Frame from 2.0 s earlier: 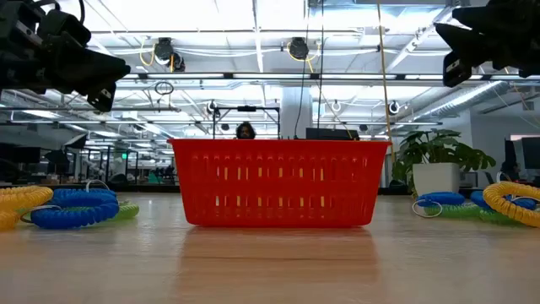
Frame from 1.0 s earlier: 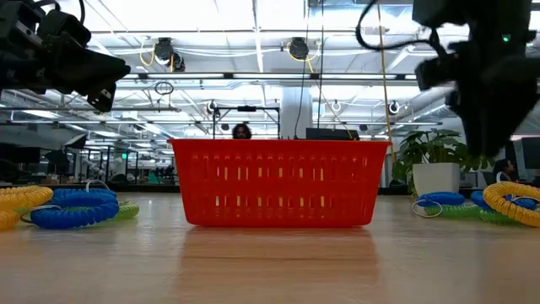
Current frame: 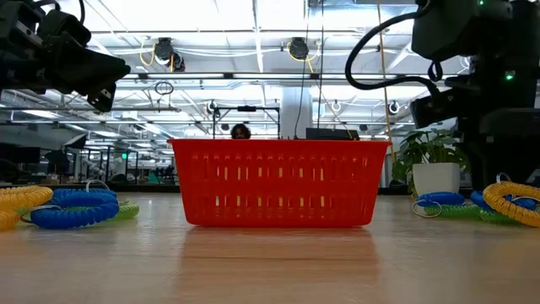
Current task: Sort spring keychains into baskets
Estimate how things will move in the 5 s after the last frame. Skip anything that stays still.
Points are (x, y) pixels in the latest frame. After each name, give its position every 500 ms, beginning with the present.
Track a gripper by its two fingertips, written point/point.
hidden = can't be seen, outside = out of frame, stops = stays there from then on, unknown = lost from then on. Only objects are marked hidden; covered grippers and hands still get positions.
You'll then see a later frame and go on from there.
yellow spring keychain: hidden hidden hidden hidden hidden (472, 179) (439, 161) (380, 123) (336, 111) (305, 121) (292, 128)
robot's right gripper: (491, 201)/(479, 191) (498, 218)/(486, 206) (498, 217)/(489, 209) (496, 214)/(493, 212) (489, 203)/(488, 203) (471, 173)/(470, 173) (428, 152)/(428, 152) (365, 108)/(365, 108) (326, 84)/(326, 84) (299, 101)/(299, 101) (296, 117)/(297, 117)

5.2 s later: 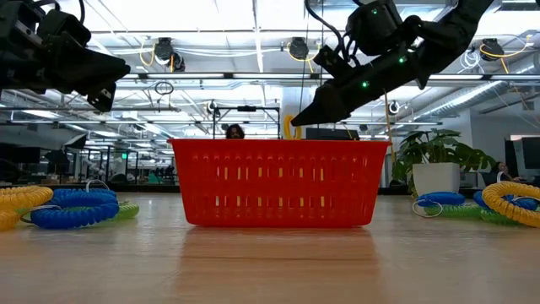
yellow spring keychain: (518, 204) (518, 204) (518, 204) (518, 204) (518, 204) (518, 204) (518, 204) (518, 204) (518, 204) (513, 205) (506, 188)
robot's right gripper: (297, 118)/(297, 118) (297, 118)/(297, 118) (296, 119)/(298, 117) (294, 118)/(298, 116) (386, 87)/(371, 93) outside/(511, 145) (522, 167)/(487, 173) (526, 176)/(492, 181) (512, 179)/(501, 179) (499, 178)/(499, 178) (495, 167)/(495, 167)

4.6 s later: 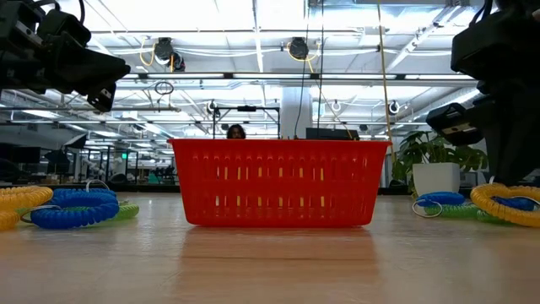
yellow spring keychain: (511, 205) (505, 184) (467, 151) (429, 117) (394, 93) (373, 106) (351, 119) (343, 124) (338, 120) (323, 120) (304, 125)
robot's right gripper: (499, 178)/(499, 178) (493, 155)/(493, 155) (459, 83)/(459, 83) (458, 78)/(458, 78) (396, 79)/(396, 79) (359, 95)/(359, 95) (353, 105)/(353, 105) (353, 107)/(353, 107) (351, 104)/(351, 104) (337, 105)/(337, 105) (317, 114)/(317, 114)

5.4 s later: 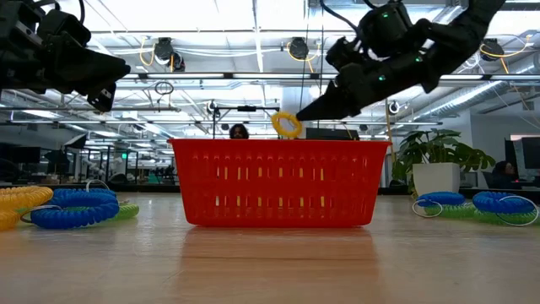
yellow spring keychain: (286, 125) (281, 142) hidden hidden hidden hidden hidden hidden hidden hidden hidden
blue spring keychain: (440, 201) (440, 201) (440, 201) (440, 201) (440, 201) (440, 201) (440, 201) (440, 201) (440, 201) (445, 198) (455, 195)
robot's right gripper: (300, 113)/(300, 113) (299, 136)/(299, 136) (304, 143)/(304, 143) (303, 143)/(303, 143) (303, 143)/(303, 143) (303, 142)/(303, 142) (314, 87)/(313, 90) (368, 76)/(362, 82) (442, 140)/(420, 140) (453, 181)/(431, 176) (467, 197)/(443, 193)

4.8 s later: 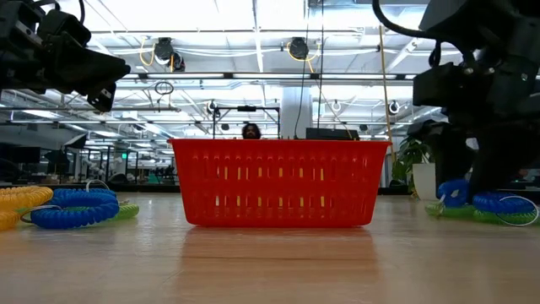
blue spring keychain: (454, 194) (458, 195) (462, 196) (468, 199) (465, 200) (458, 198) (455, 201) (453, 203) (450, 205) (445, 204) (445, 203)
green spring keychain: (455, 210) (455, 210) (455, 210) (455, 210) (449, 210) (423, 209) (422, 209) (420, 209) (413, 209) stops
robot's right gripper: (467, 197)/(443, 192) (467, 196)/(443, 192) (464, 183)/(440, 180) (487, 183)/(457, 181) (463, 181)/(439, 176) (459, 191)/(441, 187) (451, 188)/(431, 183) (432, 186)/(416, 181) (445, 199)/(427, 194) (439, 197)/(423, 193) (431, 195)/(430, 195)

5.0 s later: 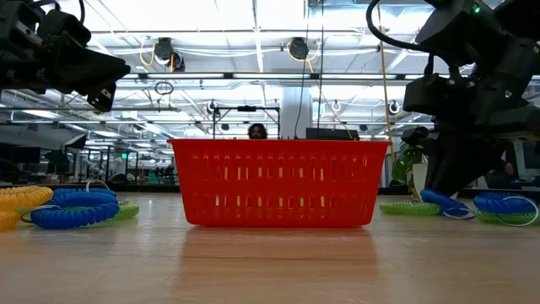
blue spring keychain: (445, 203) (446, 203) (438, 190) (424, 168) (414, 149) (409, 144) (399, 137) (375, 117) (351, 97) (332, 88) (314, 128)
robot's right gripper: (431, 195)/(430, 195) (431, 195)/(431, 195) (427, 179)/(427, 179) (422, 153)/(422, 153) (418, 133)/(418, 133) (416, 129)/(416, 129) (404, 125)/(404, 125) (383, 104)/(383, 104) (367, 88)/(367, 88) (345, 86)/(345, 86) (330, 121)/(330, 121)

